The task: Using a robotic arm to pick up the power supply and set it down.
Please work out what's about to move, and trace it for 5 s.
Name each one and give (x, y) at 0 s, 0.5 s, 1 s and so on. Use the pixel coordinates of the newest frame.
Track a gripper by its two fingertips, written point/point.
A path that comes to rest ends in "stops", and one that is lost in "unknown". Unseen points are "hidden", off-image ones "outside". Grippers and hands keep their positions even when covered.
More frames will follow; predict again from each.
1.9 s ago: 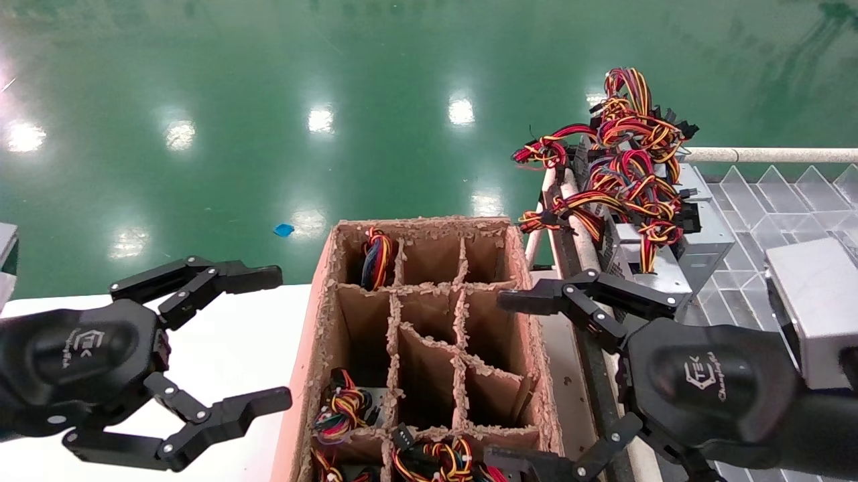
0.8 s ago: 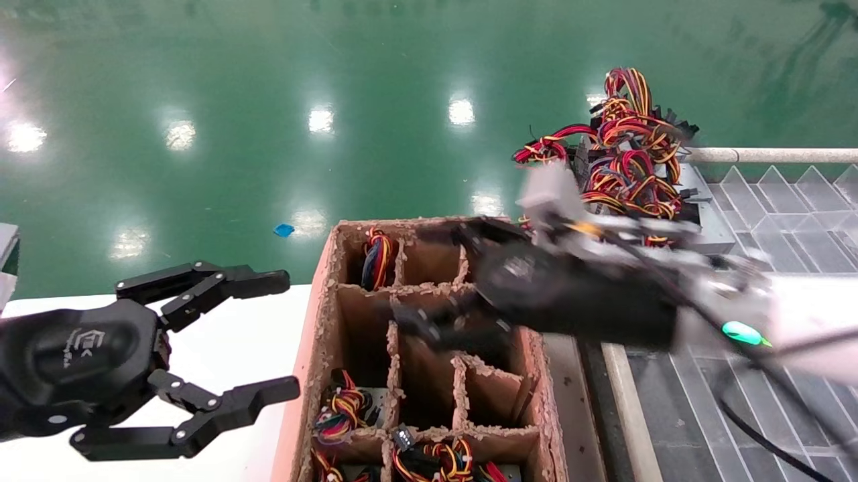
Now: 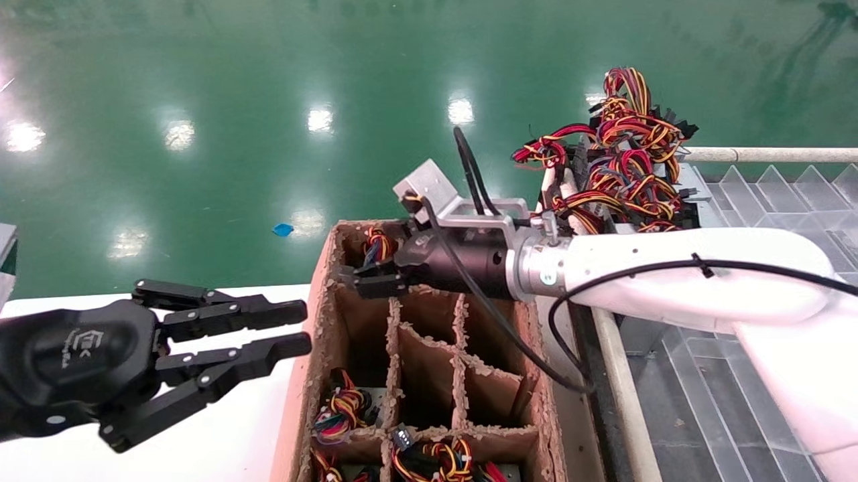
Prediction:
grey power supply with coloured cables: (377, 264) (376, 264) (372, 263) (377, 254) (389, 209) (482, 170) (741, 135) (804, 235) (796, 363) (734, 354) (686, 339)
robot's left gripper: (307, 345)/(304, 305) (309, 329)/(308, 319) stops
robot's right gripper: (341, 295)/(379, 256) (349, 305)/(380, 275) (355, 290)/(370, 276) (355, 265)/(359, 261) (352, 165)/(355, 162) (502, 17)/(505, 13) outside outside outside (787, 291)/(788, 288) (705, 292)/(707, 290)

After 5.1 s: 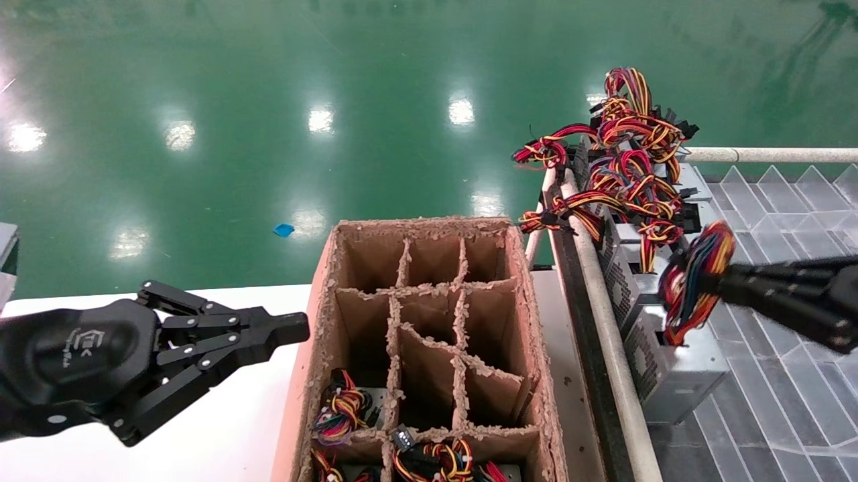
robot's left gripper: (308, 327)/(308, 321) (308, 327)/(308, 321) (308, 327)/(308, 321) (308, 327)/(308, 321) (308, 327)/(308, 321) (308, 327)/(308, 321) (308, 327)/(308, 321) (308, 336)/(307, 313) (302, 362)/(297, 292) (290, 385)/(285, 277) (286, 392)/(281, 274)
robot's right gripper: (696, 298)/(697, 296) (673, 311)/(675, 308) (673, 312)/(677, 306) (694, 334)/(710, 310) (724, 298)/(752, 251) (673, 318)/(694, 251) (607, 363)/(619, 281) (551, 412)/(556, 312) (507, 460)/(508, 339) (495, 475)/(496, 346) (497, 473)/(498, 345)

